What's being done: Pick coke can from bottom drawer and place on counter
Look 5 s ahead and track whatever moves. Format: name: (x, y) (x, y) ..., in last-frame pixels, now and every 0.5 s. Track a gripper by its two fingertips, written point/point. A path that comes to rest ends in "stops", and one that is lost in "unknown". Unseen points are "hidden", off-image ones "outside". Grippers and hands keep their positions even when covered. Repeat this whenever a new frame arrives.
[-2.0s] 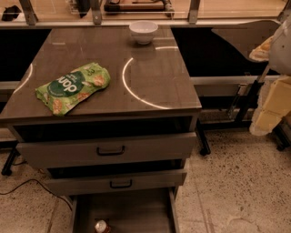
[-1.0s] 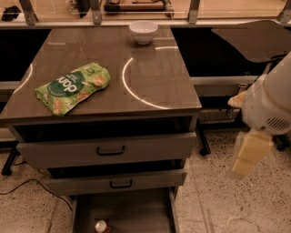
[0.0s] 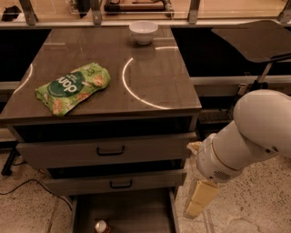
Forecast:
robot gripper with yellow fingers: (187, 146)/(189, 216) (181, 159)/(178, 227) (165, 175)/(159, 231) (153, 186)/(147, 231) (151, 193)/(145, 231) (140, 196)/(134, 231) (130, 199)/(123, 231) (129, 203)/(122, 231) (127, 207)/(118, 231) (126, 212)/(114, 231) (126, 211)/(112, 231)

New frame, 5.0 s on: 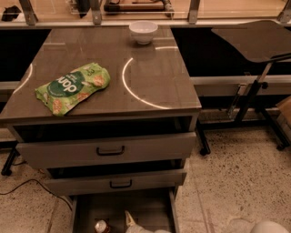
red coke can: (103, 228) (103, 228) (103, 228) (103, 228) (104, 229) (105, 230) (107, 230) (115, 225) (122, 220) (128, 214) (134, 209)
robot gripper with yellow fingers: (126, 211)/(112, 231) (123, 210)/(106, 231) (118, 208)/(99, 231) (116, 206)/(96, 231) (114, 211)/(97, 231) (112, 217)/(100, 231) (111, 224)/(103, 231) (119, 217)/(110, 231) (126, 211)/(117, 228) (132, 206)/(123, 224) (138, 201)/(129, 219)

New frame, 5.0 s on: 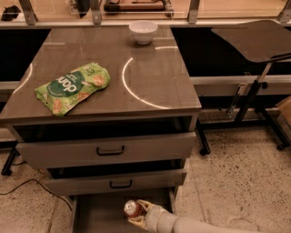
red coke can: (134, 209) (136, 205) (138, 200) (144, 190) (159, 173) (177, 156) (202, 139) (206, 139) (219, 132) (226, 119) (213, 97)
robot gripper with yellow fingers: (138, 201)/(129, 219) (140, 195)/(130, 216) (141, 189)/(132, 210) (148, 180)/(139, 201) (163, 162)/(153, 184) (182, 146)/(170, 168) (210, 130)/(194, 153) (214, 129)/(198, 152) (227, 123)/(210, 146) (234, 110)/(216, 132) (220, 89)/(204, 111)

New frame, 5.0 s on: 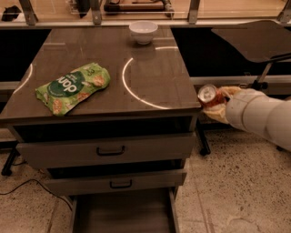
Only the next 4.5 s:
red coke can: (213, 97) (203, 81) (193, 68) (179, 67) (167, 72) (161, 72) (160, 73) (159, 78) stops
robot gripper with yellow fingers: (220, 89)/(204, 111) (211, 71)/(197, 95) (201, 56)/(187, 83) (186, 56)/(172, 81) (173, 61)/(161, 81) (167, 62)/(153, 77) (165, 64)/(151, 77) (167, 68)/(151, 85) (173, 66)/(148, 91) (179, 64)/(145, 96)

